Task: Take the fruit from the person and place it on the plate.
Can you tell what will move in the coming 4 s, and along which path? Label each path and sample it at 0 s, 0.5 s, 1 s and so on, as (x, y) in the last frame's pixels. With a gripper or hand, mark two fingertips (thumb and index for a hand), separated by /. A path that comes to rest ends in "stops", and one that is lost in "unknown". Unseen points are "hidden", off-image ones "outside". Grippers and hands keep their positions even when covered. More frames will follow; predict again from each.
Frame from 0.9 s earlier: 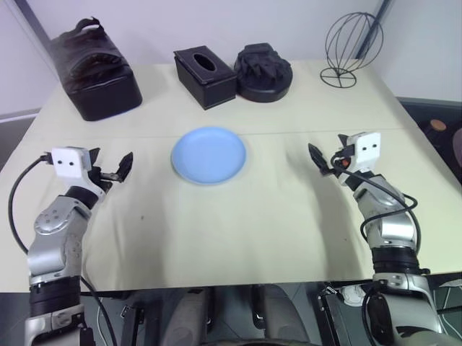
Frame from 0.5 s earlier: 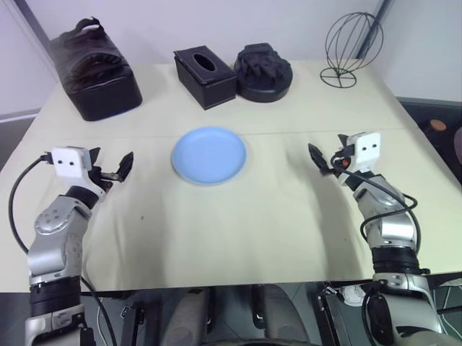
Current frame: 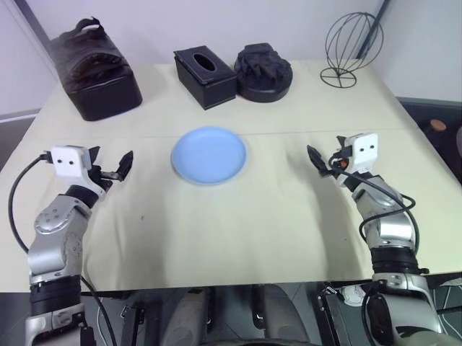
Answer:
orange fruit: hidden (409, 85) (233, 96) (194, 97) (195, 100) (190, 107) (190, 112) (205, 132) (207, 145)
left gripper: (100, 146)/(132, 150) (100, 146)/(132, 150) (100, 146)/(132, 150) (100, 146)/(132, 152) (144, 121)/(172, 135) (174, 102)/(200, 118) (182, 101)/(207, 116) (201, 121)/(220, 137) (197, 112)/(219, 126)
right gripper: (307, 145)/(336, 136) (307, 145)/(336, 136) (306, 145)/(336, 136) (280, 163)/(300, 146) (272, 164)/(292, 146) (271, 165)/(292, 147) (272, 165)/(294, 148) stops
person's hand: outside (393, 77)/(390, 91) (220, 83)/(226, 98) (184, 82)/(192, 100) (187, 84)/(197, 102) (182, 90)/(194, 107) (194, 83)/(195, 101) outside outside

